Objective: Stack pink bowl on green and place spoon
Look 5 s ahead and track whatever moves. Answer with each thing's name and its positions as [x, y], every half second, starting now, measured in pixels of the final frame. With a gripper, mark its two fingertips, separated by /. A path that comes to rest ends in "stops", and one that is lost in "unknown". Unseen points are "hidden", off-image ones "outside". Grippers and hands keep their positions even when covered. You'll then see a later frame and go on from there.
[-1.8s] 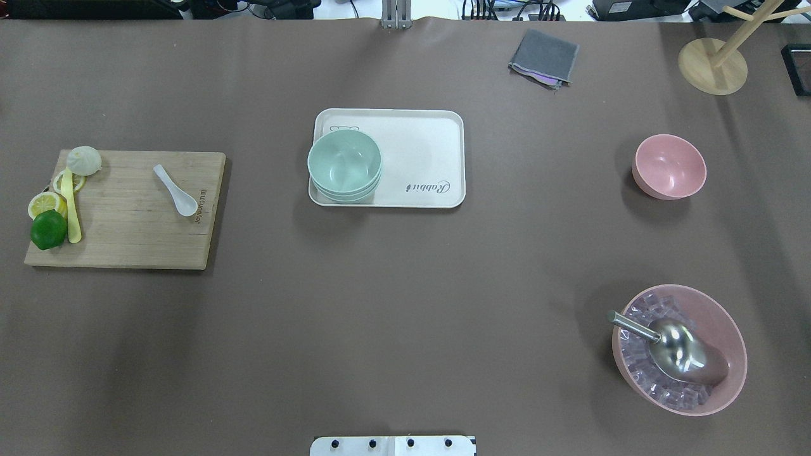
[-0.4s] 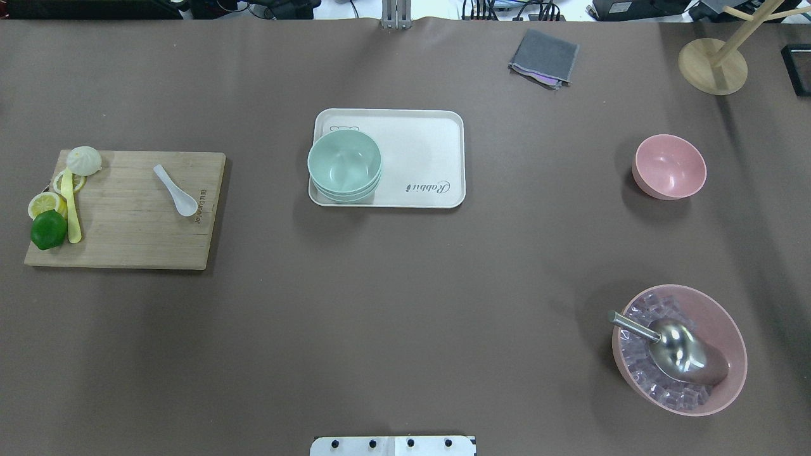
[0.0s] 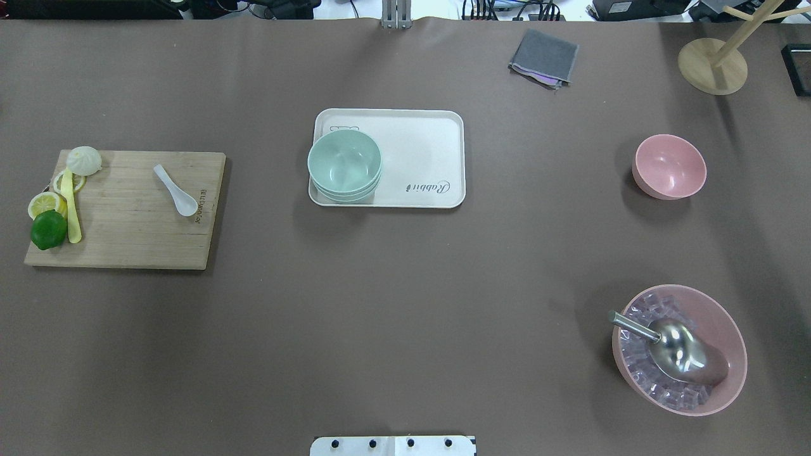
small pink bowl: [669, 167] [669, 167] [669, 167] [669, 167] [668, 167] [653, 157] [609, 122] [537, 110] [421, 131] [343, 147] [339, 150]
robot's left gripper: outside outside outside/[19, 123] outside/[33, 123] outside/[34, 122] outside/[34, 121] outside/[35, 122] outside/[39, 124] outside/[43, 128] stops
robot's right gripper: outside [782, 140]/outside [733, 160]/[776, 159] [683, 158]/[719, 159] [680, 166]/[695, 166] [688, 163]/[689, 163] [645, 116]/[646, 116] [529, 102]/[531, 102] [426, 127]/[428, 127] [378, 150]/[380, 150] [375, 151]/[377, 151]

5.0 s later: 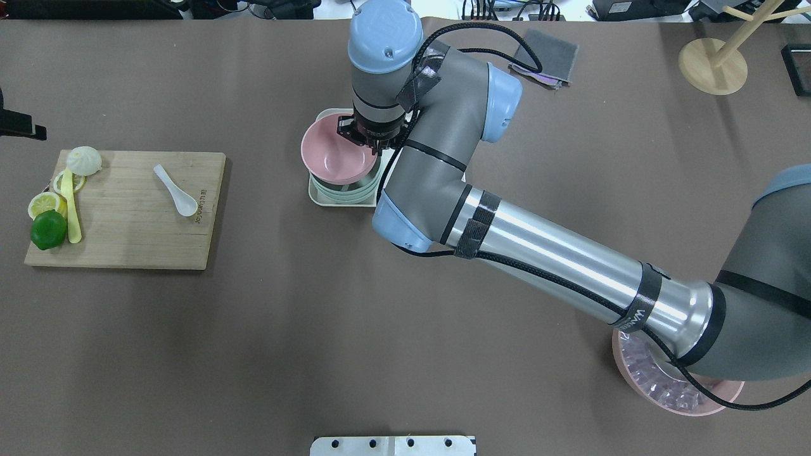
robot's left gripper: outside/[42, 134] outside/[43, 135] outside/[44, 135] outside/[44, 135] outside/[44, 135] [42, 164]/[87, 147] [110, 188]/[153, 165] [147, 183]/[187, 164] [162, 181]/[184, 171] [164, 185]/[181, 177] [167, 185]/[179, 180]
robot's right gripper: [374, 150]/[376, 151] [376, 155]/[378, 155] [374, 162]/[376, 162] [375, 160]/[377, 161] [364, 148]/[390, 151] [441, 116]/[487, 119] [558, 75]/[605, 74] [677, 66]/[723, 61] [703, 74]/[750, 68] stops

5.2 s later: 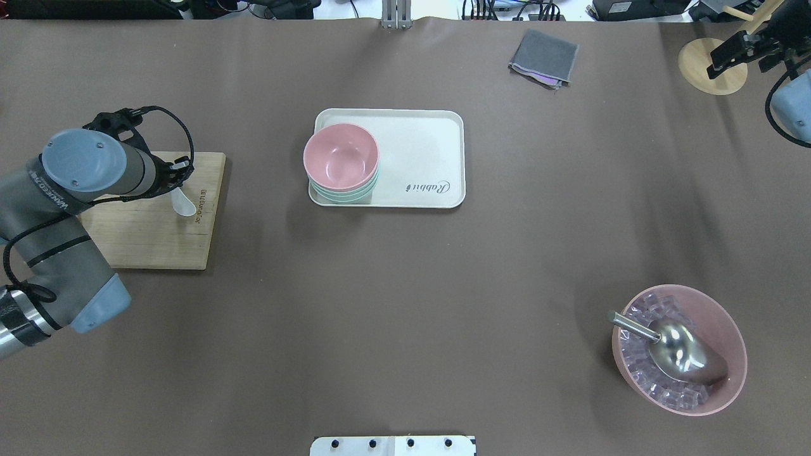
white ceramic spoon: [177, 193] [211, 173] [279, 132] [323, 138] [340, 159] [340, 160] [338, 155] stops
robot's left gripper: [172, 183]/[179, 180] [208, 160]/[215, 156] [267, 123]/[274, 118] [309, 130]/[316, 125] [326, 151]/[333, 146] [324, 155]/[338, 146] [273, 154]/[322, 139] [125, 126]/[184, 136] outside outside outside
robot's right gripper: [707, 77]/[754, 71] [726, 104]/[773, 98] [774, 145]/outside [801, 162]/outside [803, 163]/outside [803, 164]/outside [805, 165]/outside [805, 166]/outside [809, 172]/outside outside outside

